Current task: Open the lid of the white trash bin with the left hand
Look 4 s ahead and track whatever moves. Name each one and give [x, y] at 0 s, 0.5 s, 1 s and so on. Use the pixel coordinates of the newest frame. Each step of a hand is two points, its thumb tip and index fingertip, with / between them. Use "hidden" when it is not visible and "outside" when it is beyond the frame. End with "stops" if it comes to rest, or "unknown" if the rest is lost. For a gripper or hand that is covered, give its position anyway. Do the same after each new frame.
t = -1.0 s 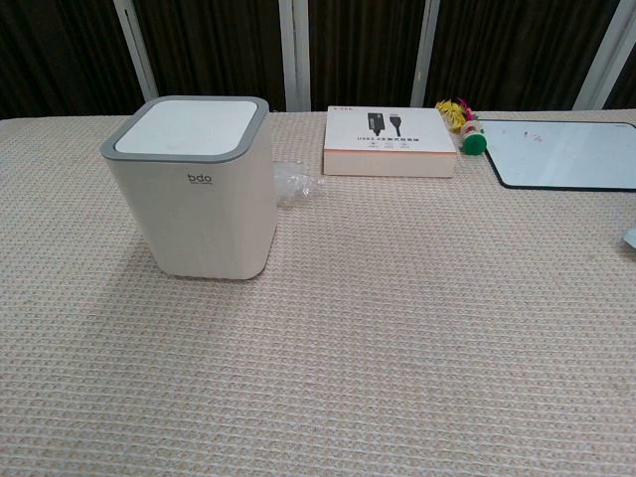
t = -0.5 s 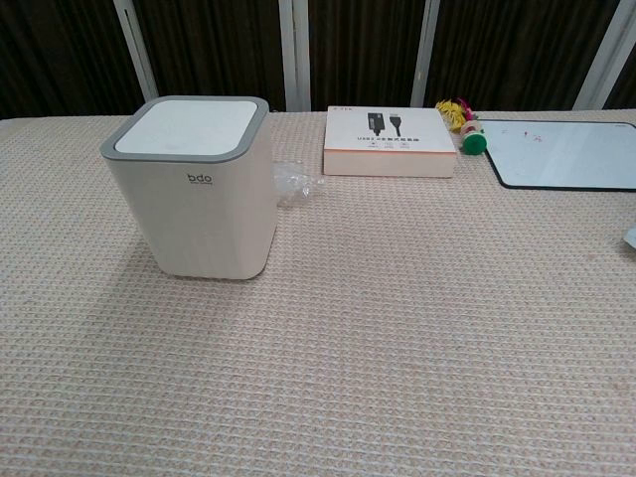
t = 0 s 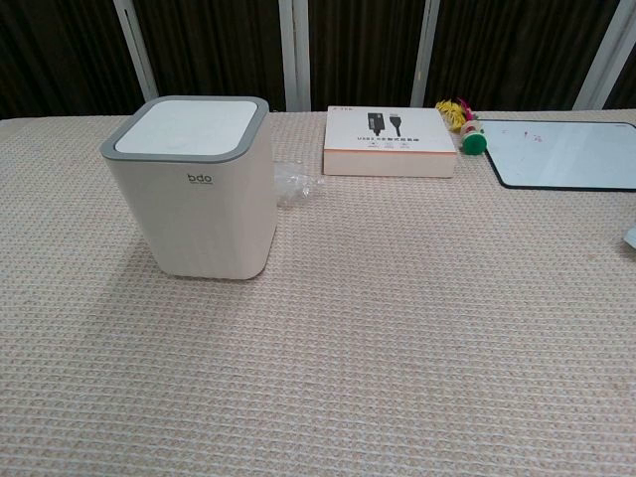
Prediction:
white trash bin with lid: [196, 185] [196, 185] [196, 185] [196, 185] [199, 184] [197, 185] [198, 160] [199, 154] [199, 154]
left robot hand: outside outside [3, 89]/[72, 76] [85, 115]/[148, 104] [131, 146]/[188, 134] [139, 140]/[186, 138] outside outside outside

